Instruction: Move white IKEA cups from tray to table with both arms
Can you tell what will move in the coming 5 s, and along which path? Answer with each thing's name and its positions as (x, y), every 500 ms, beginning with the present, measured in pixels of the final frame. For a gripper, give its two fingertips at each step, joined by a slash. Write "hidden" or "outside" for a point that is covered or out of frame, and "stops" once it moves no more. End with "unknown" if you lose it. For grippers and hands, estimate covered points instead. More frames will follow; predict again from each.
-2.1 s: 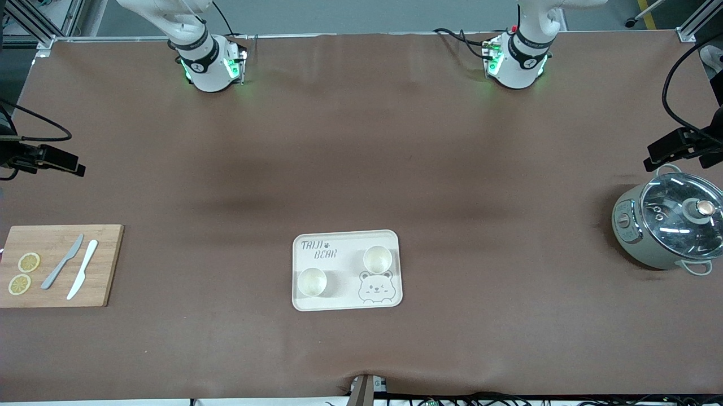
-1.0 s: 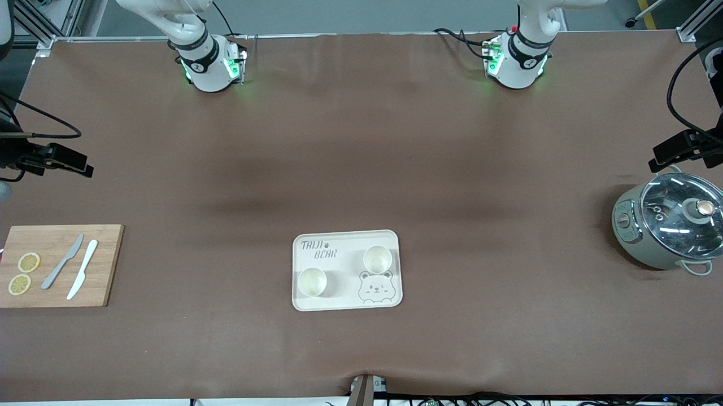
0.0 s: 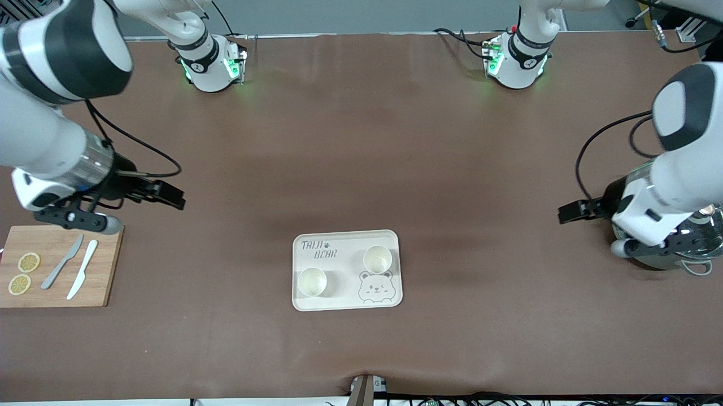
white cup: (377, 259) (377, 259) (377, 259) (377, 259) (377, 259) (377, 259) (378, 260) (385, 264) (399, 269) (434, 274) (476, 278)
robot's left gripper: (561, 219)/(602, 215) (492, 250)/(528, 241) (429, 264)/(462, 253) (392, 267)/(423, 256) (379, 262)/(409, 253) (378, 260)/(405, 252) (388, 259)/(393, 257) (393, 264)/(394, 263) (408, 268)/(409, 268) (444, 271)/(445, 270) (486, 273)/(488, 272)
robot's right gripper: (144, 199)/(182, 205) (210, 222)/(245, 232) (263, 244)/(295, 254) (272, 260)/(302, 269) (275, 267)/(304, 277) (277, 273)/(306, 282) (279, 276)/(307, 285) (282, 277)/(310, 285) (284, 278)/(312, 285) (285, 277)/(313, 284) (294, 277)/(316, 282)

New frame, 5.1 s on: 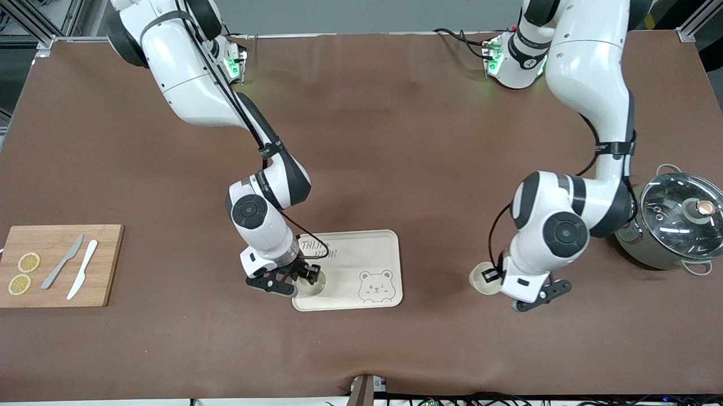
white cup: (313, 282) (313, 280) (310, 277) (277, 267) (198, 260) (150, 260) (163, 272) (174, 278) (184, 282) stops
white cup: (486, 279) (520, 283) (548, 287) (553, 295) stops
robot's left gripper: (496, 274)/(497, 273) (531, 277)/(532, 276) (560, 281)/(561, 280) (564, 290)/(565, 289) (561, 291)/(565, 288) (558, 299)/(579, 284) (571, 305)/(599, 286) (583, 280)/(619, 269) (594, 246)/(637, 242) (606, 225)/(651, 221) (611, 215)/(657, 211)
robot's right gripper: (297, 278)/(314, 282) (305, 281)/(306, 281) (302, 278)/(303, 279) (268, 267)/(269, 267) (185, 262)/(187, 262) (137, 265)/(138, 265) (152, 277)/(153, 276) (166, 283)/(167, 282) (175, 286)/(176, 286) (180, 289)/(183, 288) (162, 292)/(188, 287)

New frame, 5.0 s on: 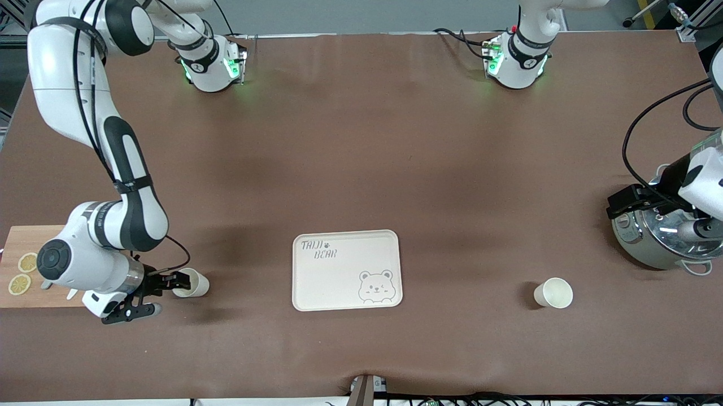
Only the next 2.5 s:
robot's left gripper: (611, 215)/(657, 212) (634, 184)/(684, 179) (633, 152)/(683, 148) (632, 146)/(681, 143) stops
robot's right gripper: (163, 293)/(188, 287) (137, 278)/(170, 269) (88, 240)/(126, 231) (22, 195)/(66, 190) (30, 191)/(75, 189) (31, 191)/(75, 189)

